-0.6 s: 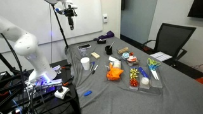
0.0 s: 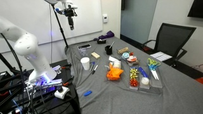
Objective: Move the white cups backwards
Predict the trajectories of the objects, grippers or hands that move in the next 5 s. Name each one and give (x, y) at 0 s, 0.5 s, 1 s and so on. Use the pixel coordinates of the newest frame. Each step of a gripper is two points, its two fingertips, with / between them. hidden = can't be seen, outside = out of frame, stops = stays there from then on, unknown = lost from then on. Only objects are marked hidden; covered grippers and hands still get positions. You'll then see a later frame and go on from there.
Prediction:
gripper: (72, 29)/(73, 29) (72, 29)/(73, 29) (74, 29)/(75, 28) (79, 33)/(78, 30) (81, 40)/(79, 36) (81, 44)/(80, 40) (82, 47)/(80, 42) (82, 47)/(81, 43) (84, 51)/(82, 47) (85, 56)/(84, 52) (85, 59)/(84, 56)

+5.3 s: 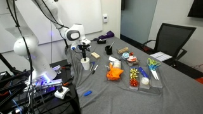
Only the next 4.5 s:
white cups: (85, 63) (86, 63) (87, 64) (90, 60) (95, 54) (99, 54) (102, 54) (103, 54) stops
gripper: (86, 60)/(85, 57) (86, 61)/(86, 59) (86, 61)/(86, 60) (90, 57)/(90, 57) (96, 51)/(96, 50) (101, 51)/(101, 50) (104, 51)/(104, 51) (105, 52)/(106, 52) (105, 52)/(106, 51) (104, 51)/(107, 48)

